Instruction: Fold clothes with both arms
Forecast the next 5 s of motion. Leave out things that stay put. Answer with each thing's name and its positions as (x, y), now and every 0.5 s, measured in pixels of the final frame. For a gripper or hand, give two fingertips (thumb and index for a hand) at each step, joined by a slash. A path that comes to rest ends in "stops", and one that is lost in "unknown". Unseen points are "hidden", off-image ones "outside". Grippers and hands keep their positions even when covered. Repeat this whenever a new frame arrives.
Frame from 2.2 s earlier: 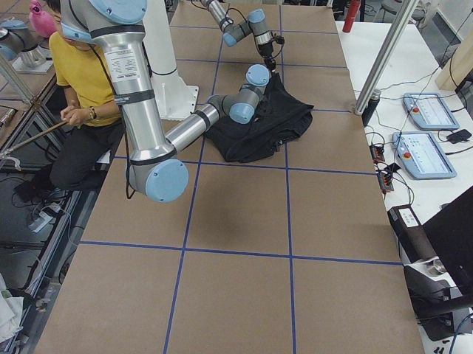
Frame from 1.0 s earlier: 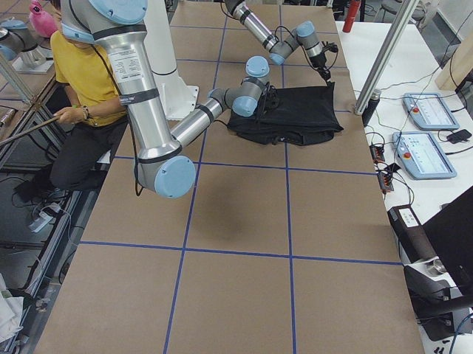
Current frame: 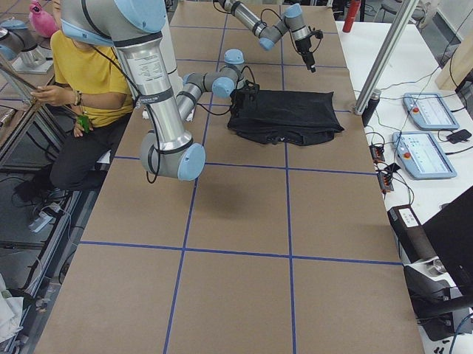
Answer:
black garment: (285, 117) (285, 117) (285, 117) (285, 117) (282, 118) (278, 119) stops
reacher stick with green handle: (41, 93) (47, 85) (53, 77) (63, 72) (69, 73) (73, 77) (76, 80) (75, 79) (74, 78) (71, 77) (67, 75)
hand on the left: (80, 125)/(78, 133) (79, 123)/(78, 132) (77, 122)/(78, 130) (72, 114)/(73, 120) (73, 111)/(73, 116) (75, 109)/(75, 115) (76, 108)/(77, 114) (72, 108)/(72, 115) (68, 108)/(67, 115) (71, 111)/(70, 118) (76, 116)/(76, 123)
hand on the right: (39, 88)/(32, 92) (46, 80)/(40, 84) (54, 71)/(48, 75) (61, 52)/(56, 55) (67, 48)/(62, 51) (73, 51)/(67, 55) (78, 53)/(72, 58) (79, 55)/(72, 59) (80, 56)/(73, 60) (75, 58)/(68, 62) (67, 61)/(61, 65)
robot's left gripper: (310, 70)/(313, 73) (303, 67)/(306, 69) (301, 67)/(305, 69) (300, 67)/(304, 70) stops
robot's right gripper: (241, 108)/(237, 117) (234, 115)/(235, 119) (228, 118)/(230, 121) (230, 121)/(232, 124) (231, 122)/(232, 123) (227, 125)/(227, 125) (218, 127)/(218, 127) (224, 117)/(221, 123) (236, 115)/(224, 126) (240, 122)/(227, 131) (240, 126)/(227, 134)

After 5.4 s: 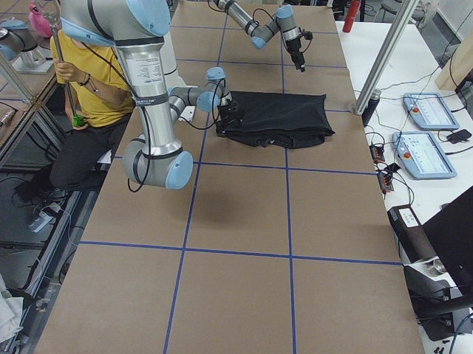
reacher stick with green handle: (64, 73) (51, 72) (39, 79) (53, 90) (64, 98) (71, 103) (76, 108) stops
hand on the left: (80, 119)/(81, 126) (77, 119)/(78, 127) (70, 119)/(71, 128) (53, 103)/(55, 112) (45, 88)/(42, 94) (41, 75)/(33, 76) (38, 64)/(26, 62) (38, 62)/(25, 60) (38, 61)/(25, 59) (36, 57)/(23, 54) (35, 54)/(23, 50)
hand on the right: (61, 63)/(55, 67) (47, 64)/(40, 68) (28, 62)/(19, 66) (48, 78)/(40, 84) (63, 89)/(56, 96) (70, 95)/(63, 102) (76, 100)/(69, 107) (75, 100)/(68, 107) stops
robot's left gripper: (298, 70)/(302, 72) (298, 70)/(303, 72) (297, 70)/(302, 71) (290, 69)/(295, 70) (272, 73)/(279, 73) (247, 79)/(255, 78) (231, 86)/(239, 86) (225, 90)/(231, 92) (224, 92)/(229, 93) (226, 93)/(227, 93) (225, 83)/(225, 83)

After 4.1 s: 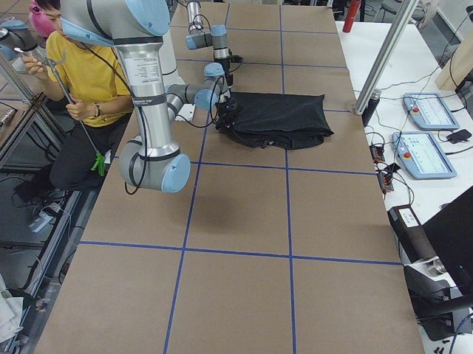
black garment: (275, 120) (274, 120) (269, 118) (261, 115) (255, 113) (263, 115) (270, 117) stops
reacher stick with green handle: (75, 108) (75, 108) (75, 108) (75, 109) (75, 111) (75, 117) (75, 123) stops
hand on the left: (38, 60)/(24, 58) (36, 56)/(23, 52) (36, 54)/(23, 50) (37, 54)/(25, 51) (40, 57)/(28, 54) (50, 75)/(43, 75) (61, 93)/(58, 97) (65, 100)/(64, 105) stops
hand on the right: (73, 100)/(67, 106) (72, 100)/(65, 106) (72, 100)/(66, 107) (73, 100)/(66, 107) (74, 99)/(67, 106) (71, 88)/(65, 93) (69, 77)/(63, 81) (67, 72)/(60, 74) stops
robot's left gripper: (224, 92)/(229, 93) (226, 92)/(226, 92) (223, 78)/(223, 78) (217, 72)/(217, 72) (219, 61)/(219, 61) (254, 64)/(254, 64) (290, 74)/(290, 74) (304, 75)/(312, 75) (304, 73)/(313, 72) (307, 67)/(313, 67) (304, 57)/(312, 57)
robot's right gripper: (232, 129)/(231, 130) (231, 129)/(231, 130) (228, 122)/(227, 123) (217, 112)/(216, 112) (213, 108)/(212, 108) (236, 110)/(235, 110) (275, 118)/(274, 119) (307, 121)/(299, 128) (302, 110)/(291, 120) (273, 97)/(263, 107) (269, 98)/(264, 103)

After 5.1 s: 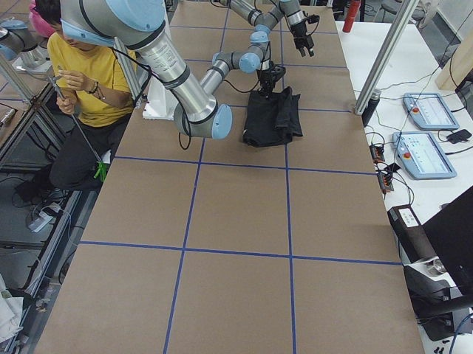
robot's left gripper: (304, 57)/(311, 57) (303, 56)/(311, 56) (303, 56)/(311, 56) (303, 56)/(310, 56) (304, 54)/(311, 54) (304, 53)/(311, 53) (302, 51)/(309, 51) (302, 51)/(309, 50) (301, 49)/(308, 49) (293, 35)/(294, 38) (282, 13)/(278, 17)
robot's right gripper: (270, 98)/(267, 101) (281, 104)/(281, 104) (302, 102)/(302, 102) (302, 95)/(302, 95) (280, 96)/(280, 96) (287, 99)/(287, 99) (299, 96)/(299, 96) (311, 88)/(311, 88) (315, 87)/(314, 87) (306, 106)/(301, 115) (292, 148)/(288, 165)

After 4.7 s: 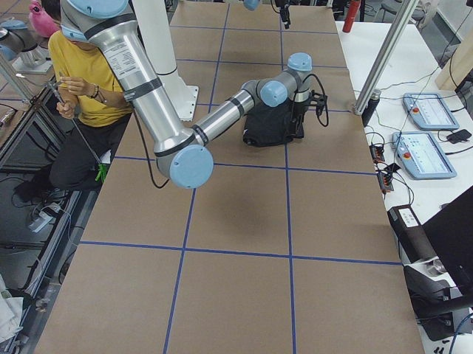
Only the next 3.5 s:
robot's left gripper: (289, 26)/(287, 30) (279, 7)/(274, 12) outside outside outside outside outside outside
robot's right gripper: (301, 121)/(295, 135) (285, 167)/(283, 187) (264, 205)/(265, 229) (255, 212)/(257, 238) (255, 210)/(257, 236) stops

